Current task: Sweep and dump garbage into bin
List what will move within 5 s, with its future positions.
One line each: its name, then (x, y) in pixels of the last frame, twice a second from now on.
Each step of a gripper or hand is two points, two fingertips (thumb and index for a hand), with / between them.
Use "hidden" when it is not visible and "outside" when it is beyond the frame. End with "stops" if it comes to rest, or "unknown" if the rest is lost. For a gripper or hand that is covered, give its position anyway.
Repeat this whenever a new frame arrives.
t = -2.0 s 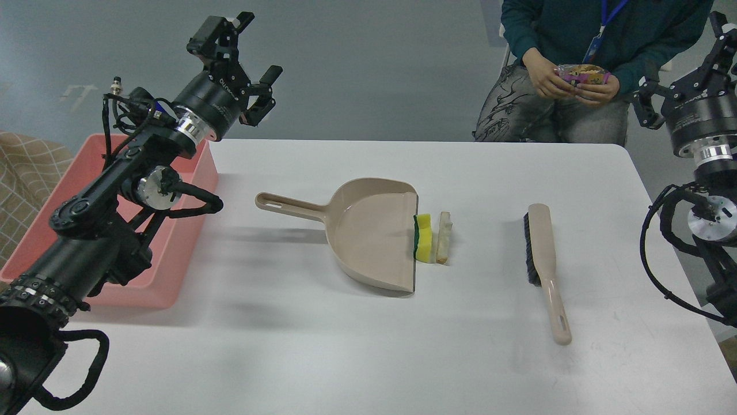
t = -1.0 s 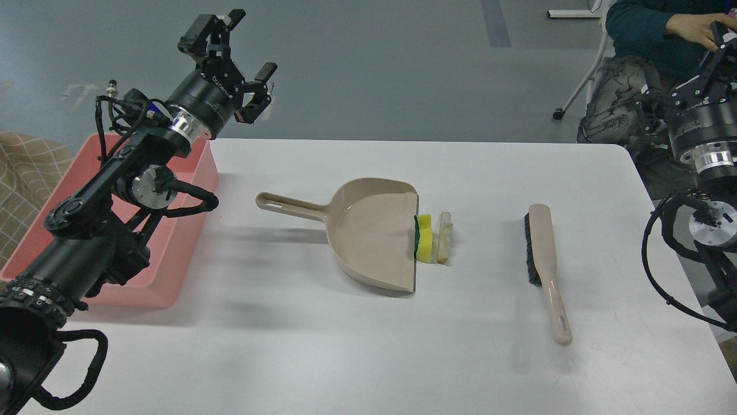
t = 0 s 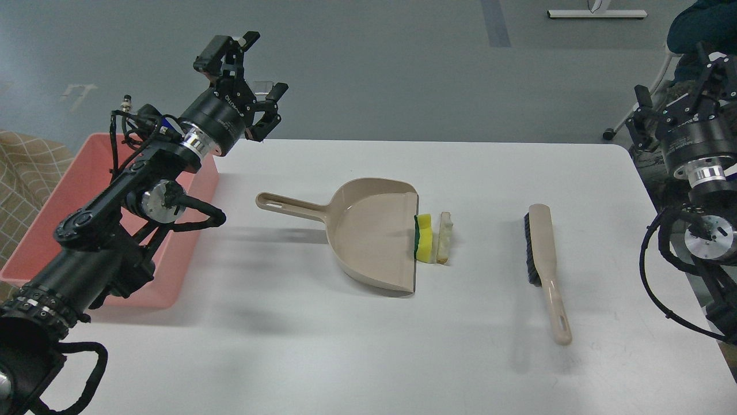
robot's left gripper: (251, 34)/(278, 81) (250, 26)/(275, 74) (243, 47)/(265, 93) (274, 135)/(267, 162) (303, 189)/(287, 211) (293, 204)/(277, 227) (296, 183)/(286, 199) (291, 194)/(291, 194) (292, 189)/(292, 189) (287, 182)/(287, 182) (291, 182)/(291, 182)
robot's right gripper: (702, 47)/(643, 86) (698, 45)/(644, 85) (683, 40)/(633, 81) (676, 44)/(627, 84) (676, 46)/(627, 86) (676, 45)/(628, 86) (677, 45)/(628, 85) (677, 43)/(628, 84) (676, 42)/(628, 84) (619, 87)/(606, 131) (608, 233)/(633, 260)

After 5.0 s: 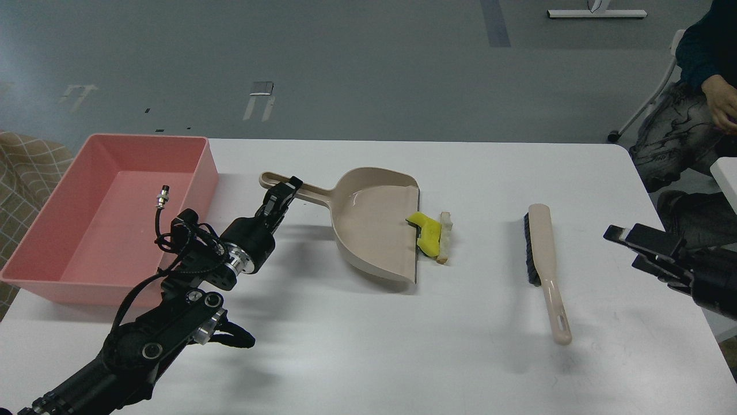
beige hand brush: (545, 265) (545, 265) (545, 265) (545, 265) (545, 265) (546, 265) (546, 266) (546, 267) (555, 248) (511, 249) (459, 252)
yellow-green sponge: (427, 233) (430, 236) (431, 237) (433, 237) (432, 237) (433, 237) (434, 237) (434, 237) (434, 237) (422, 237) (406, 238)
human hand on the left: (735, 111)/(731, 129) (726, 122)/(721, 139) (714, 127)/(705, 139) (701, 133)/(690, 139) (702, 138)/(693, 145) (702, 139)/(693, 146) outside outside outside outside outside
robot's right gripper: (608, 228)/(633, 256) (571, 274)/(599, 296) (542, 284)/(569, 306) (532, 286)/(558, 307) (529, 293)/(548, 308) (546, 291)/(567, 306) (542, 289)/(564, 302) (546, 304)/(549, 306) (557, 290)/(557, 290) (524, 295)/(524, 295) (461, 294)/(461, 294)

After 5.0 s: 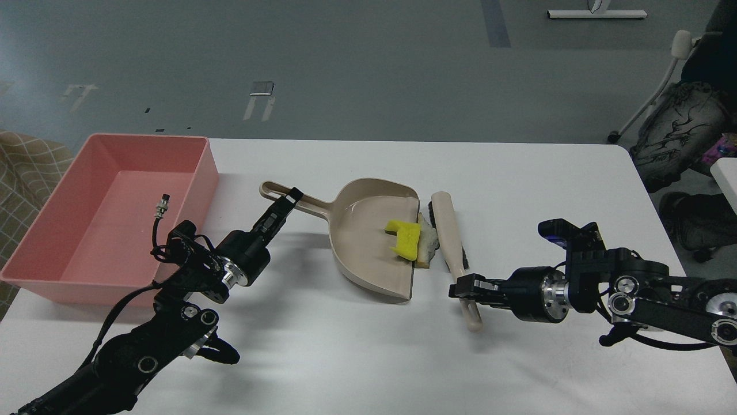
beige dustpan: (364, 233) (363, 222) (358, 207) (283, 135) (157, 108) (64, 159) (10, 132) (81, 36) (295, 122) (361, 196) (368, 220)
beige hand brush: (453, 252) (489, 224) (525, 199) (565, 230) (578, 244) (575, 244) (571, 246) (567, 246) (570, 250) (571, 257) (570, 258)
yellow-green sponge: (404, 239) (377, 225) (347, 208) (271, 141) (157, 117) (72, 171) (112, 246) (139, 274) hidden (139, 274) (139, 274)
triangular bread slice: (426, 242) (404, 228) (379, 210) (306, 138) (192, 108) (106, 166) (109, 190) (113, 199) hidden (113, 199) (113, 199)
human hand on the left: outside outside outside outside outside outside (702, 114)/(689, 121) (696, 131)/(681, 141) (715, 142)/(708, 162) stops
robot's left gripper: (291, 192)/(291, 192) (292, 191)/(292, 191) (280, 182)/(280, 182) (206, 122)/(206, 122) (28, 96)/(28, 96) outside outside outside (189, 86)/(189, 86) (295, 169)/(295, 169) (295, 186)/(295, 186)
robot's right gripper: (451, 293)/(451, 293) (415, 267)/(415, 267) (524, 243)/(524, 243) (576, 283)/(576, 283) (571, 286)/(571, 286) (568, 286)/(568, 286) (566, 288)/(566, 288) (560, 288)/(560, 288) (564, 292)/(564, 292) (565, 299)/(565, 299) (564, 300)/(564, 300)

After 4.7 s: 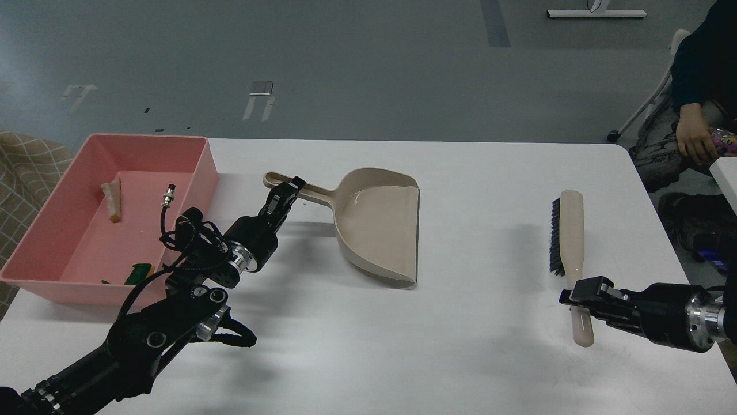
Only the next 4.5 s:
beige hand brush: (571, 258) (569, 258) (563, 257) (556, 262) (556, 271) (544, 280) (512, 289) (497, 290) stops
human hand on the left: (714, 142)/(712, 160) (715, 141)/(713, 159) (726, 114)/(725, 131) (736, 92)/(735, 108) outside outside outside outside outside outside
robot's left gripper: (293, 181)/(293, 181) (297, 180)/(292, 193) (292, 178)/(281, 205) (282, 201)/(271, 227) (271, 205)/(261, 230) (264, 201)/(254, 226) (259, 204)/(250, 228) (220, 179)/(221, 208) (98, 1)/(141, 55) outside/(208, 8)
robot's right gripper: (565, 300)/(565, 300) (564, 300)/(564, 300) (561, 300)/(561, 300) (542, 299)/(542, 299) (556, 315)/(556, 315) (553, 308)/(566, 319) (560, 303)/(583, 322) (610, 237)/(638, 268) (679, 6)/(663, 65) outside

